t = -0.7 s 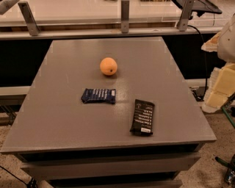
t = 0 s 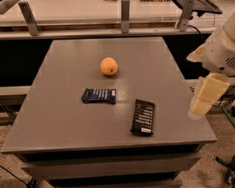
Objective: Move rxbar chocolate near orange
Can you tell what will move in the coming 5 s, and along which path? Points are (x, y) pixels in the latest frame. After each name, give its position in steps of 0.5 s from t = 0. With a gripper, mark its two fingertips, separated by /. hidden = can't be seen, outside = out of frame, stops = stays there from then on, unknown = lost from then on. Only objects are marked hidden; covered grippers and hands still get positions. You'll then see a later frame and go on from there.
black rxbar chocolate bar: (143, 117) (143, 117) (143, 117) (143, 117) (143, 117) (143, 117) (142, 118) (142, 118) (141, 116) (143, 113) (144, 101)
robot gripper: (187, 58)/(192, 116) (163, 75)/(170, 130) (139, 91)/(148, 143) (143, 93)/(150, 143) (148, 94)/(153, 144) (150, 95)/(153, 144) (147, 97)/(148, 140) (144, 100)/(144, 134) (143, 102)/(143, 130) (144, 100)/(144, 125) (146, 89)/(145, 112)

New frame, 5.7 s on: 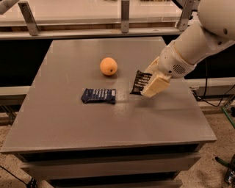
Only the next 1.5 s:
black rxbar chocolate bar: (142, 83) (137, 80) (132, 76) (129, 74)
robot gripper: (144, 72)/(144, 94) (140, 70)/(138, 90) (135, 67)/(133, 86) (132, 65)/(130, 83)

